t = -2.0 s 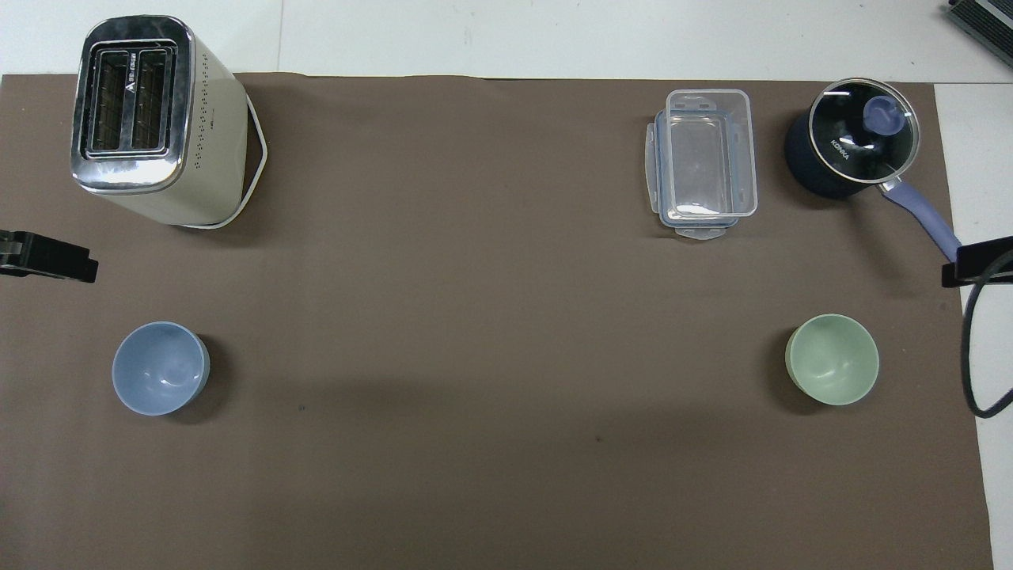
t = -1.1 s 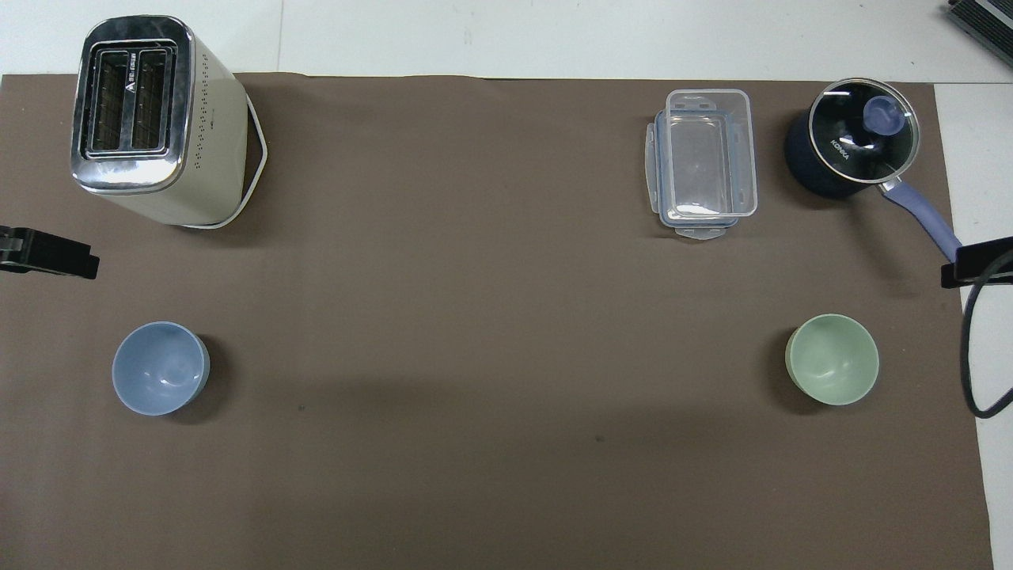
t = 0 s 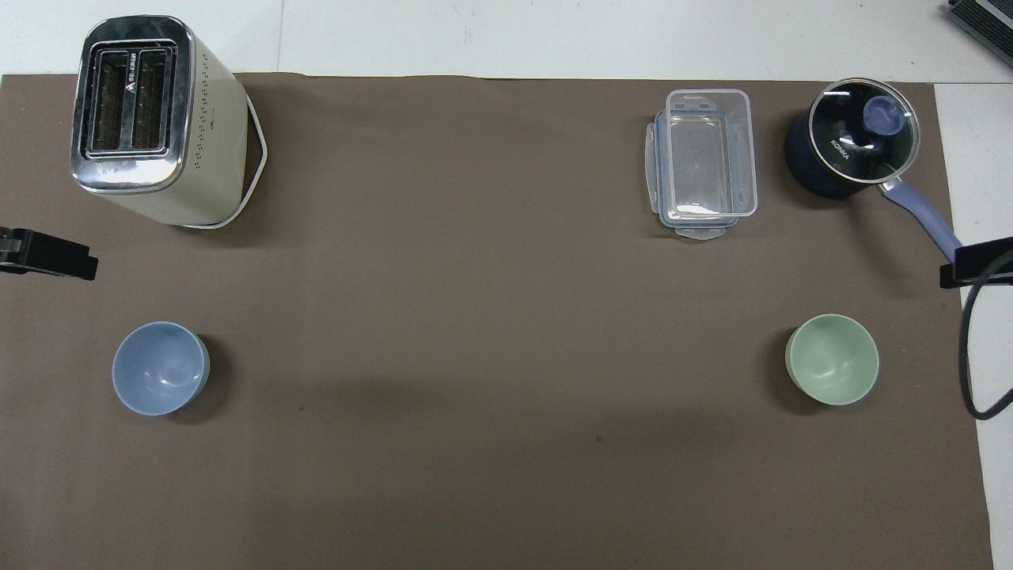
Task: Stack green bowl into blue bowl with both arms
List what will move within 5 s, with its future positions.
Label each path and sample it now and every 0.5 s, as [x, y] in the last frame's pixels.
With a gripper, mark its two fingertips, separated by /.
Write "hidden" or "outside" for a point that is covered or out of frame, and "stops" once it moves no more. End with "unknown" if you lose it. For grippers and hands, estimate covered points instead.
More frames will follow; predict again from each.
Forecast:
blue bowl: [161, 369] [161, 369] [161, 369] [161, 369] [161, 369] [161, 369] [161, 369] [161, 369] [162, 369] [169, 378] [236, 356]
robot's left gripper: [85, 266]/outside [85, 267]/outside [85, 266]/outside [70, 263]/outside [53, 285]/outside [77, 320]/[14, 312] [117, 348]/[66, 341] [139, 361]/[93, 355] [137, 371]/[125, 370] [134, 371]/[132, 370] [203, 346]/[200, 346]

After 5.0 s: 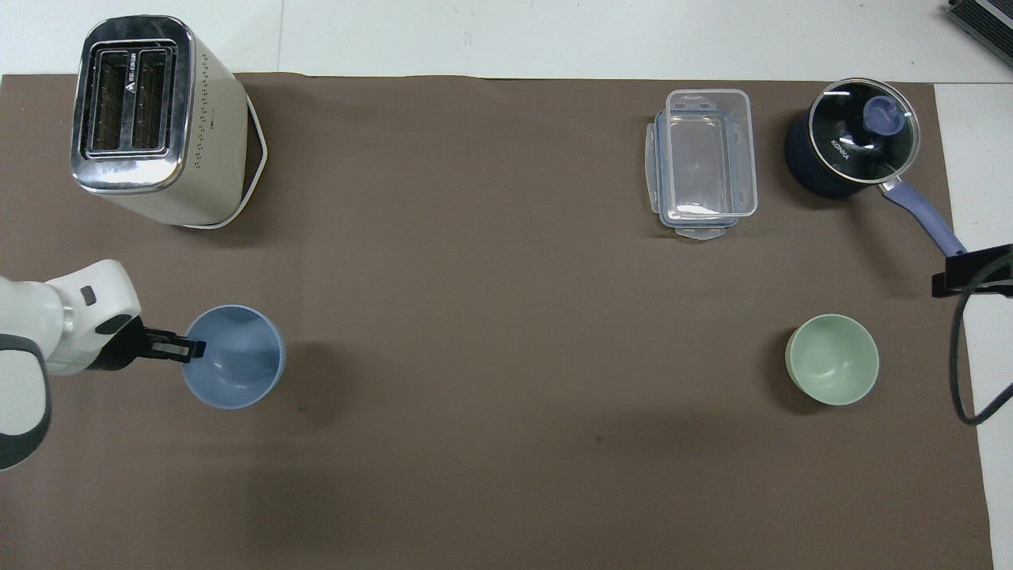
blue bowl: [233, 356] [369, 359] [451, 369] [488, 374] stops
green bowl: [833, 359] [833, 359] [833, 359] [833, 359] [833, 359] [833, 359] [833, 359] [831, 360] [829, 356] [833, 331] [764, 303]
robot's left gripper: [200, 346]/[197, 346] [330, 355]/[327, 355] [440, 370]/[437, 370] [450, 371]/[447, 371] [461, 365]/[434, 366] [398, 321]/[337, 320] [226, 272]/[149, 262] [88, 254]/outside [89, 246]/[1, 234] [88, 253]/[0, 242] [90, 255]/[2, 243]
robot's right gripper: outside/[939, 284] outside/[939, 285] outside/[939, 285] outside/[938, 286] [988, 295]/[906, 287] [907, 311]/[841, 309] [897, 332]/[839, 339] [883, 348]/[833, 357] [860, 347]/[855, 347] [878, 323]/[875, 324] [804, 291]/[800, 292]

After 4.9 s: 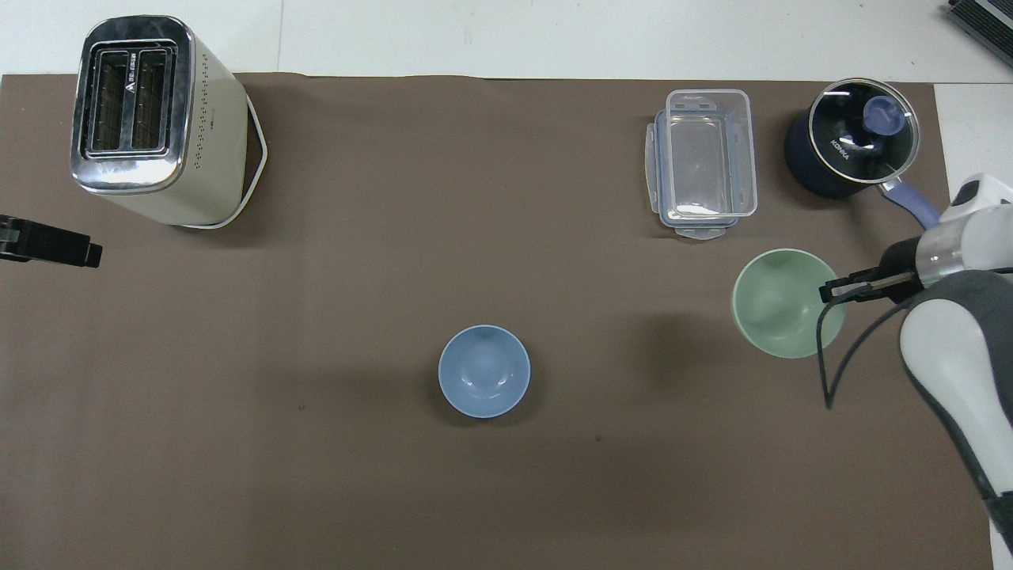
green bowl: [788, 302] [641, 309] [522, 329] [487, 352] [483, 370] stops
robot's right gripper: [826, 293]/[822, 294] [683, 306]/[680, 306] [568, 331]/[565, 331] [535, 354]/[532, 354] [530, 375]/[526, 375] [524, 379]/[521, 379] [523, 376]/[519, 376] [536, 375]/[502, 374] [586, 331]/[523, 325] [694, 277]/[623, 271] [829, 262]/[745, 255]

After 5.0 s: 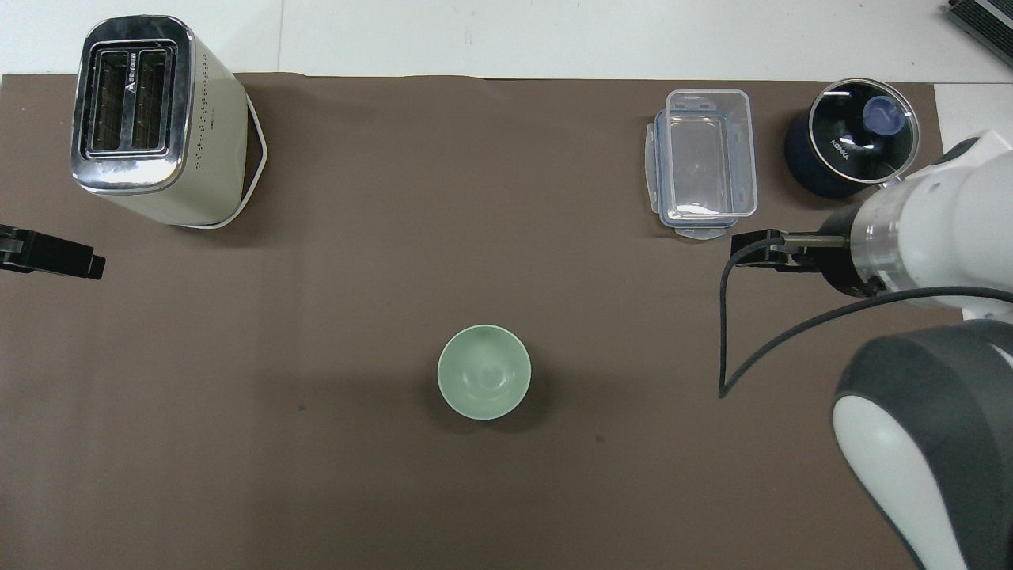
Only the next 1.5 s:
robot's right gripper: [827, 262]/[743, 255] [935, 268]/[842, 259] [1007, 289]/[910, 278] [1011, 295]/[914, 283]

